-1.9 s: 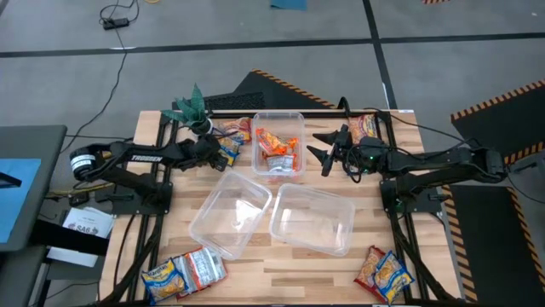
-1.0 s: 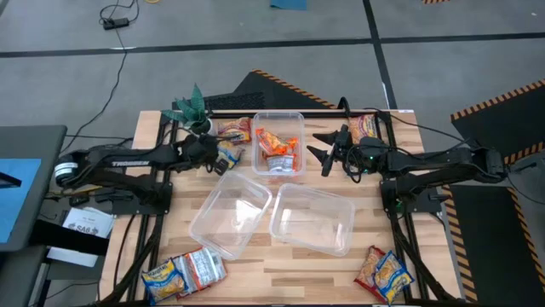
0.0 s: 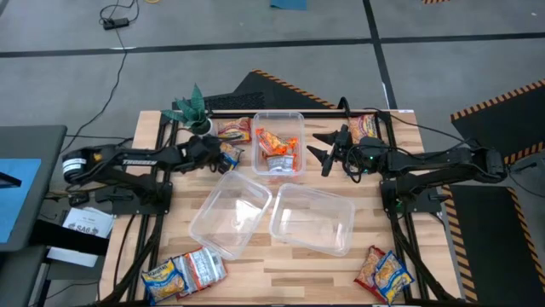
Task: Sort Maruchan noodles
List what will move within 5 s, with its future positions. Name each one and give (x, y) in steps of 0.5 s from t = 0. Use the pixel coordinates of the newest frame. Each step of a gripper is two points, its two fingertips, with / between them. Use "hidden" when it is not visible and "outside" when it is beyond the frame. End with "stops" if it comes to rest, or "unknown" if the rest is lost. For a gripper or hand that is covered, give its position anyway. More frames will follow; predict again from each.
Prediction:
blue noodle packet: (226, 155) (226, 155) (229, 155) (222, 161) (217, 149) (232, 179) (235, 215) (239, 221) stops
robot's left gripper: (218, 149)/(224, 153) (218, 150)/(227, 157) (221, 157)/(228, 162) (221, 162)/(221, 162) (217, 147)/(217, 147) (236, 164)/(236, 164) (232, 221)/(232, 221) (235, 210)/(234, 212) (234, 181)/(236, 190) (228, 162)/(230, 171) (227, 161)/(228, 170)
robot's right gripper: (307, 146)/(313, 135) (307, 146)/(313, 135) (307, 147)/(313, 135) (307, 147)/(313, 135) (307, 146)/(313, 135) (307, 146)/(313, 135) (307, 146)/(313, 135) (307, 146)/(313, 135) (307, 146)/(313, 135) (316, 135)/(326, 128) (346, 154)/(358, 151)

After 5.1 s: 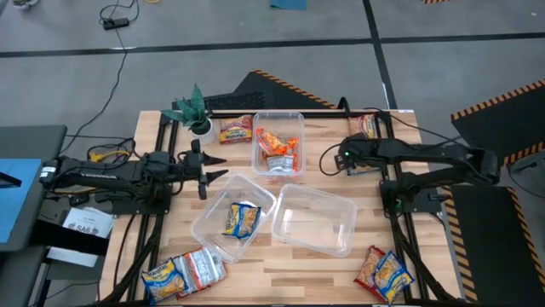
blue noodle packet: (363, 162) (364, 159) (349, 147) (335, 135) (303, 156) (268, 185) (247, 206) (248, 212) stops
robot's left gripper: (227, 161)/(228, 170) (227, 161)/(228, 170) (226, 161)/(228, 170) (226, 161)/(228, 170) (226, 161)/(228, 169) (226, 159)/(228, 167) (226, 159)/(228, 168) (226, 159)/(228, 168) (226, 159)/(228, 168) (226, 159)/(228, 168) (223, 189)/(219, 198)
robot's right gripper: (344, 157)/(357, 154) (346, 160)/(358, 156) (353, 157)/(353, 157) (334, 137)/(334, 137) (284, 169)/(284, 169) (256, 204)/(256, 204) (251, 206)/(250, 197) (265, 195)/(263, 177) (299, 161)/(306, 145) (316, 150)/(323, 137) (314, 151)/(322, 138)

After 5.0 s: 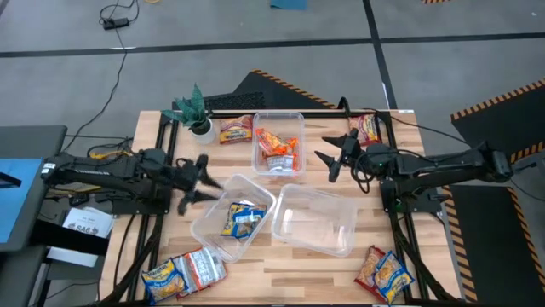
blue noodle packet: (163, 281) (163, 281) (163, 281) (163, 281) (163, 281) (163, 281) (163, 283) (164, 282) (177, 268) (192, 235) (214, 227)
robot's left gripper: (223, 189)/(219, 198) (190, 246)/(188, 254) (175, 255)/(176, 264) (172, 255)/(172, 263) (171, 253)/(171, 262) (170, 257)/(170, 265) (171, 262)/(171, 271) (169, 266)/(169, 267) (174, 262)/(174, 262) (177, 239)/(177, 239) (205, 205)/(205, 205)

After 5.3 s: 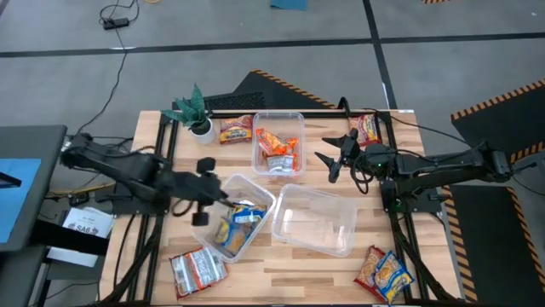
red noodle packet: (364, 130) (364, 130) (364, 130) (364, 130) (364, 127) (355, 124) (332, 142) (307, 187) (312, 217) (315, 225) (315, 225)
robot's left gripper: (227, 196)/(227, 196) (222, 172)/(222, 174) (221, 167)/(221, 168) (216, 163)/(217, 164) (217, 164)/(217, 165) (217, 164)/(217, 165) (217, 164)/(217, 165) (217, 164)/(217, 165) (217, 165)/(217, 166) (217, 165)/(218, 166) (216, 157)/(216, 157)
robot's right gripper: (315, 152)/(322, 139) (315, 152)/(322, 139) (325, 131)/(338, 124) (356, 125)/(370, 127) (355, 133)/(369, 133) (356, 137)/(357, 137) (343, 122)/(343, 122) (319, 201)/(319, 200) (320, 204)/(319, 200) (319, 195)/(319, 189) (316, 186)/(316, 180)

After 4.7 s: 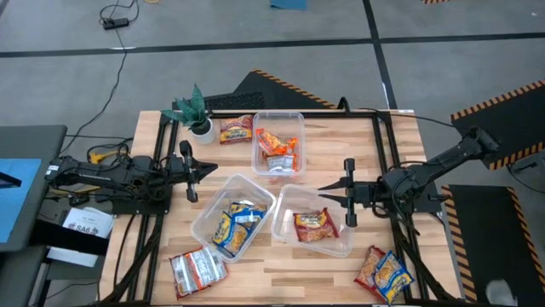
red noodle packet: (236, 129) (236, 129) (236, 129) (236, 129) (236, 129) (236, 129) (237, 129) (238, 129) (239, 130) (231, 133) (226, 140)
robot's left gripper: (217, 165)/(218, 166) (217, 150)/(218, 152) (233, 135)/(233, 135) (245, 126)/(245, 126) (242, 124)/(242, 124) (253, 113)/(253, 113) (247, 108)/(247, 108) (246, 109)/(246, 109) (252, 118)/(252, 118) (244, 129)/(244, 129) (241, 138)/(241, 138)
robot's right gripper: (319, 195)/(319, 189) (313, 175)/(314, 170) (308, 163)/(310, 158) stops

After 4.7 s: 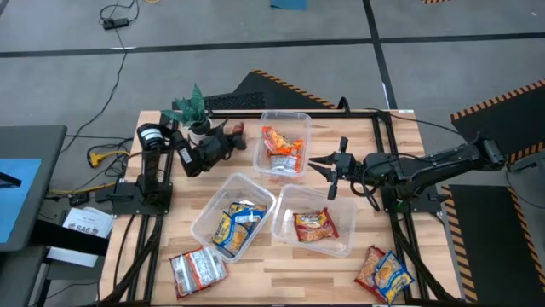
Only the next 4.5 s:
red noodle packet: (228, 136) (224, 143) (220, 151) (218, 155) (218, 156) (217, 156) (217, 155) stops
robot's left gripper: (242, 132)/(242, 132) (236, 143)/(236, 143) (232, 156)/(232, 156) (239, 149)/(239, 149) (236, 150)/(236, 150) (223, 150)/(225, 154) (219, 152)/(225, 159) (219, 153)/(226, 160) (220, 161)/(220, 161) (219, 151)/(219, 151)

